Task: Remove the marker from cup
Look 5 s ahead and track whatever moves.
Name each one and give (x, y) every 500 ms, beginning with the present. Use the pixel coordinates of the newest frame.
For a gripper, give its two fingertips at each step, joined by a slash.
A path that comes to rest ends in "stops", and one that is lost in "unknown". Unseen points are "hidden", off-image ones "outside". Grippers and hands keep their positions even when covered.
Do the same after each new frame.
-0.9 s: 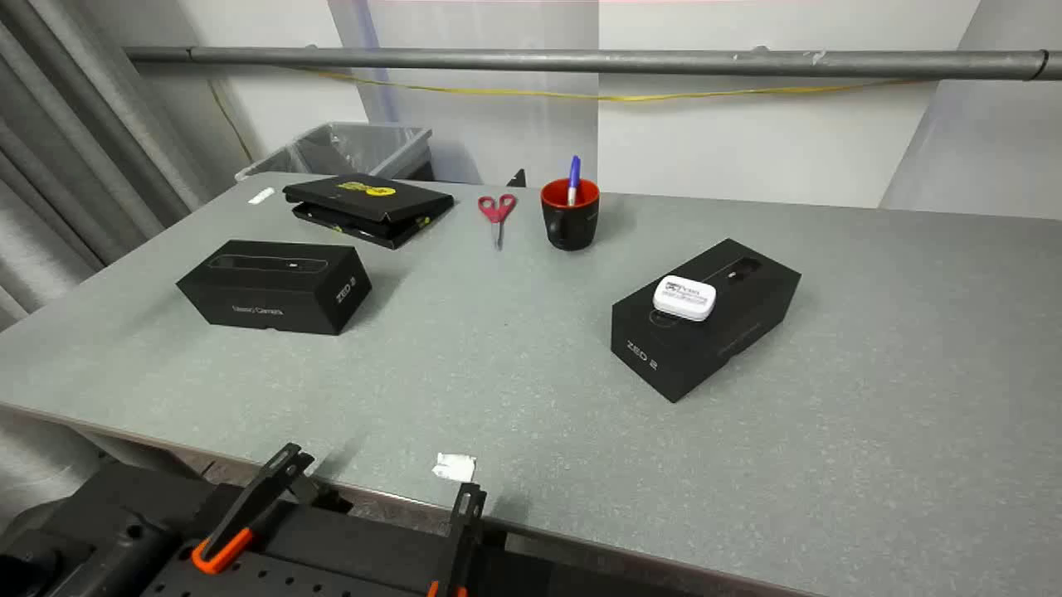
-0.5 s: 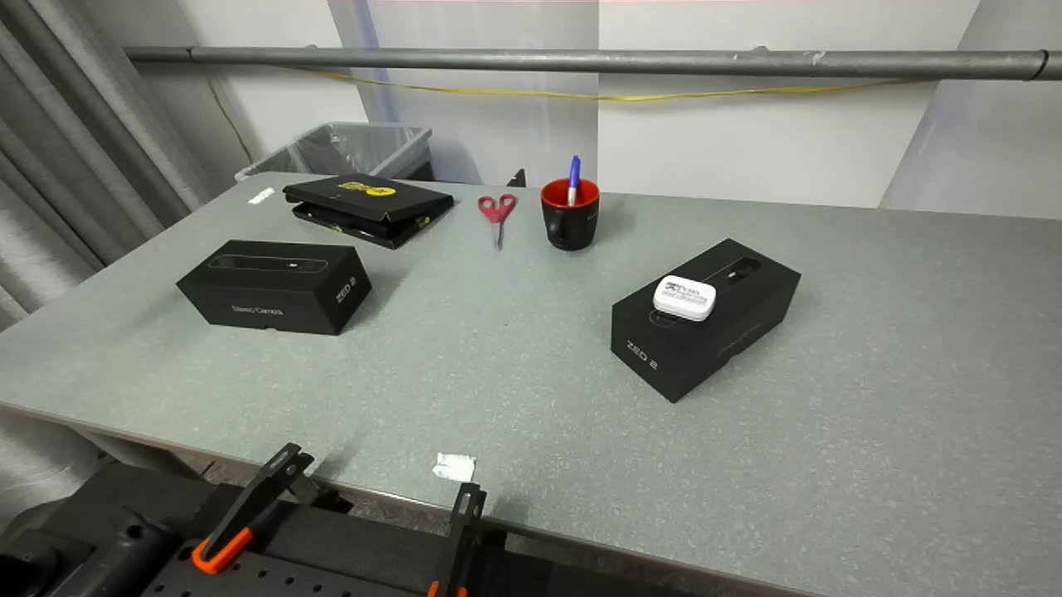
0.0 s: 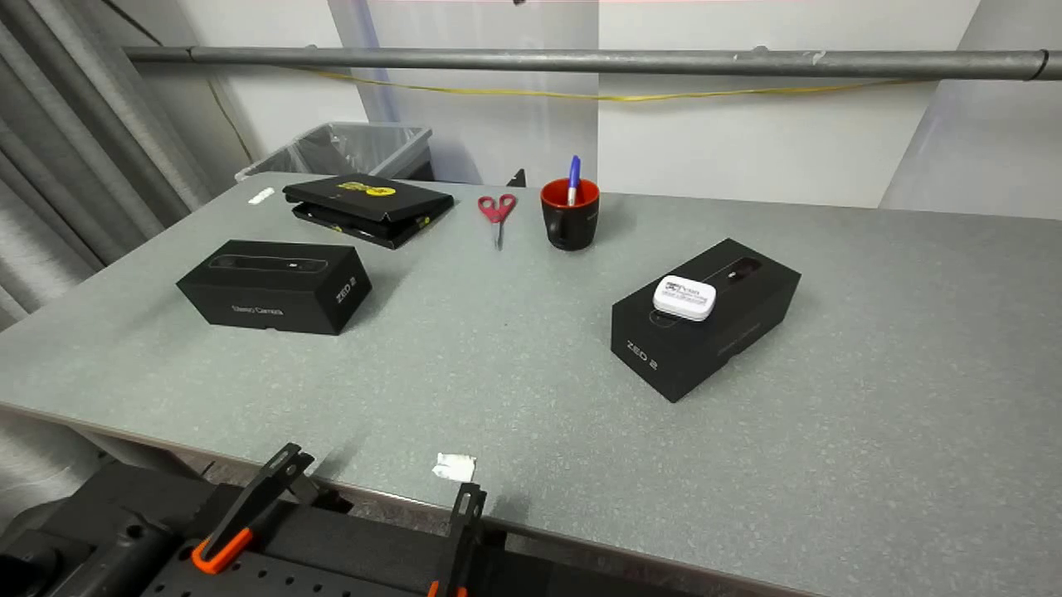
gripper: outside (637, 33)/(552, 54) (633, 45)/(552, 66) (615, 126)/(551, 139) (613, 137)/(550, 149) (608, 141)/(549, 152) (596, 150)/(540, 158) (601, 156)/(547, 164) (594, 167)/(556, 172) (578, 172)/(570, 173) (579, 145)/(572, 146)

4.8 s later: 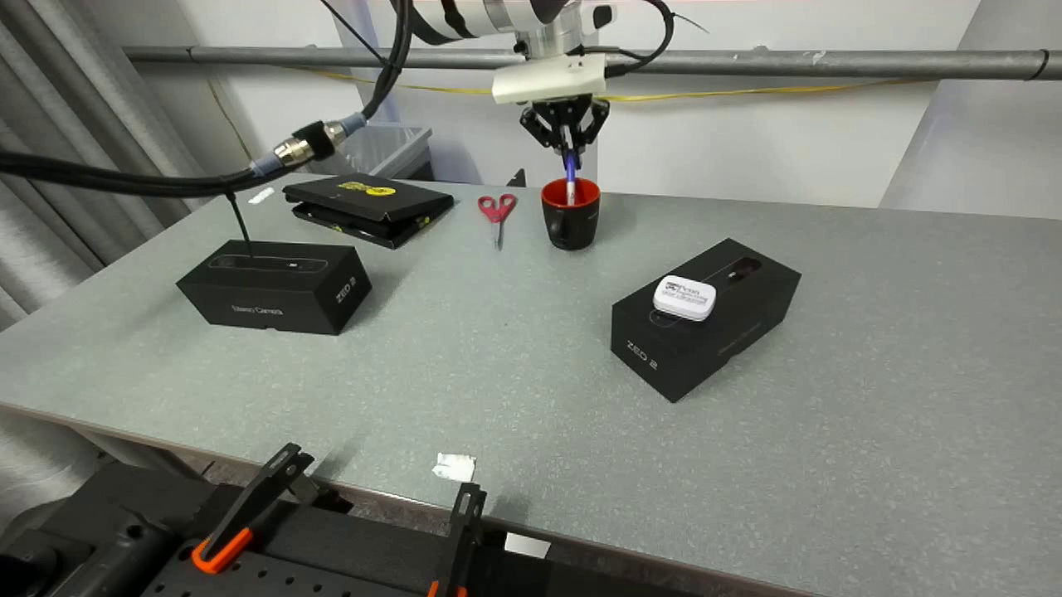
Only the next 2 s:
blue-capped marker: (571, 192) (530, 207) (490, 222) (483, 262) (482, 305)
gripper: (579, 166)/(572, 167) (566, 105)/(558, 106) (499, 179)/(490, 180) (491, 278)/(482, 279) (510, 284)/(474, 290)

